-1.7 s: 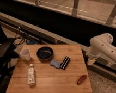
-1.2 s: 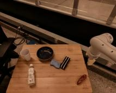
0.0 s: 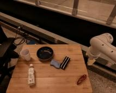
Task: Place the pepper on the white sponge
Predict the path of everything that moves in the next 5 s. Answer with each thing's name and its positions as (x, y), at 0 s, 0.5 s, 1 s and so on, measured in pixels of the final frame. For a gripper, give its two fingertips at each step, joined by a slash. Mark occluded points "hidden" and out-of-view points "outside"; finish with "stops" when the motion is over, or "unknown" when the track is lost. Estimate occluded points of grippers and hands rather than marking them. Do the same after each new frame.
robot's right gripper: (89, 66)/(87, 55) (89, 66)/(86, 55) (90, 65)/(87, 54) (86, 67)/(83, 56) (85, 71)/(82, 60) (84, 74)/(81, 63) (84, 77)/(80, 65) (83, 79)/(80, 67) (82, 79)/(78, 67) (82, 79)/(78, 67) (81, 80)/(77, 68)

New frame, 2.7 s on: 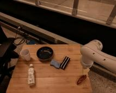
robot's right gripper: (84, 75)/(81, 64) (83, 77)/(80, 65) (83, 79)/(79, 67) (82, 79)/(78, 67) (81, 80)/(77, 68) (81, 80)/(77, 68) (81, 80)/(77, 69) (80, 81)/(76, 69) (80, 80)/(76, 69) (79, 80)/(76, 69) (80, 81)/(76, 70)

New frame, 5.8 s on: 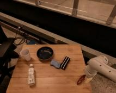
dark red pepper: (81, 80) (79, 77) (77, 75) (74, 73) (72, 71) (70, 69) (67, 67) (65, 64) (62, 62) (60, 61) (59, 61)
robot's right gripper: (86, 83)/(82, 72) (86, 82)/(81, 70) (86, 84)/(81, 71) (86, 86)/(80, 74) (84, 82)/(81, 76) (83, 79)/(82, 75) (79, 72)/(77, 69) (72, 66)/(70, 63) (67, 62)/(64, 60) (62, 60)/(60, 58) (59, 58)/(57, 56)

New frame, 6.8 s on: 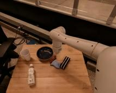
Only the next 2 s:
dark red pepper: (53, 59) (54, 63) stops
robot's right gripper: (57, 59)/(55, 57) (58, 63)/(56, 60) (58, 63)/(55, 60) (60, 65)/(54, 58) (59, 64)/(54, 57)

